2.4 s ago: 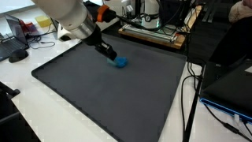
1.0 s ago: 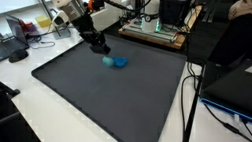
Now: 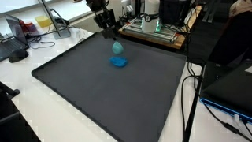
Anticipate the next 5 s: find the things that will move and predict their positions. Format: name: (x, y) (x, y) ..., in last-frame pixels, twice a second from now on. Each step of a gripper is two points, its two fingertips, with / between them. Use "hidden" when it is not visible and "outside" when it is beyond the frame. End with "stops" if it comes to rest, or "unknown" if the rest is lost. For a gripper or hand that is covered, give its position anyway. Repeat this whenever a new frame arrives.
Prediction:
teal measuring scoop: (117, 46) (113, 47) (111, 50) (111, 52) (111, 53) (112, 55) (114, 52) (116, 51) (119, 50) (120, 50) (120, 52)
gripper: (109, 34)/(114, 34) (107, 34)/(111, 34) (106, 38)/(110, 38) (105, 42)/(109, 42) (107, 44)/(111, 45) (109, 42)/(112, 43) (110, 40)/(114, 41) (112, 39)/(116, 40) (114, 38)/(118, 39) (115, 39)/(119, 40) (114, 41)/(118, 42)

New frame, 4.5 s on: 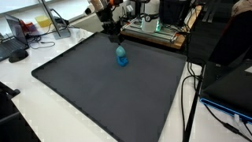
teal measuring scoop: (120, 50) (120, 52) (120, 54) (120, 56) (120, 57) (119, 58) (118, 59) (117, 60) (116, 61) (115, 62) (114, 63)
gripper: (115, 39)/(119, 40) (114, 41)/(118, 41) (113, 44)/(117, 44) (112, 46)/(117, 46) (111, 48)/(116, 48) (110, 49)/(115, 50) (109, 50)/(114, 51) (108, 51)/(113, 52) (108, 51)/(112, 52) (107, 52)/(111, 53) (106, 53)/(110, 54)

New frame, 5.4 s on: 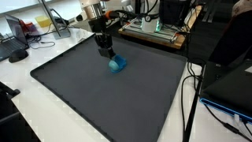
teal measuring scoop: (113, 64) (111, 66) (104, 69) (100, 69) (98, 67) (98, 62) (102, 56) (104, 53) (104, 52) (105, 53) (107, 56)
small blue dough piece: (113, 71) (111, 72) (105, 75) (103, 77) stops
gripper: (106, 53)/(110, 54) (105, 54)/(109, 55) (99, 56)/(103, 57) (97, 56)/(101, 58) (94, 54)/(98, 55) (95, 48)/(98, 49) (98, 42)/(102, 43) (100, 38)/(104, 39) (100, 37)/(103, 38) (100, 38)/(104, 39) (103, 41)/(106, 43)

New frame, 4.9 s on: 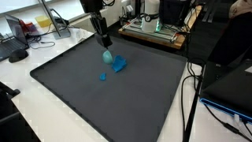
teal measuring scoop: (108, 56) (106, 56) (99, 58) (91, 59) (83, 61) (80, 65) (81, 66) (84, 65) (89, 62) (92, 57) (94, 55)
gripper: (102, 40)/(106, 42) (101, 40)/(104, 43) (92, 42)/(93, 45) (84, 44)/(83, 46) (77, 46)/(74, 48) (75, 51)/(72, 53) (77, 54)/(74, 57) (79, 53)/(77, 56) (84, 49)/(83, 50) (88, 44)/(87, 45) (91, 42)/(90, 43)

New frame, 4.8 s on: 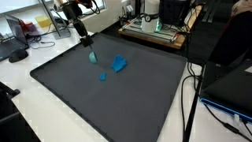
teal measuring scoop: (93, 56) (96, 53) (98, 50) (100, 49) (100, 49) (99, 49) (100, 49) (103, 48) (108, 47) (111, 47) (112, 47)
gripper: (89, 43)/(88, 44) (94, 40)/(93, 41) (96, 36)/(95, 37) (101, 35)/(98, 36) (101, 34)/(99, 36) (100, 32)/(100, 35) (100, 32)/(103, 35) (102, 32)/(106, 36) (107, 30)/(113, 35) (110, 30)/(116, 35) (112, 31)/(119, 36)

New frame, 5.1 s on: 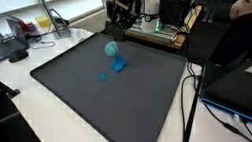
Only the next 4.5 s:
teal measuring scoop: (113, 47) (117, 48) (119, 49) (122, 55) (123, 57) (124, 61) (125, 65) (126, 68) (124, 71) (121, 72)
gripper: (113, 31)/(120, 36) (118, 33)/(125, 38) (122, 35)/(129, 42) (126, 43)/(134, 49) (127, 46)/(134, 51) (129, 47)/(136, 52) (129, 54)/(137, 57) (128, 58)/(137, 60) (123, 61)/(133, 62) (118, 62)/(128, 63)

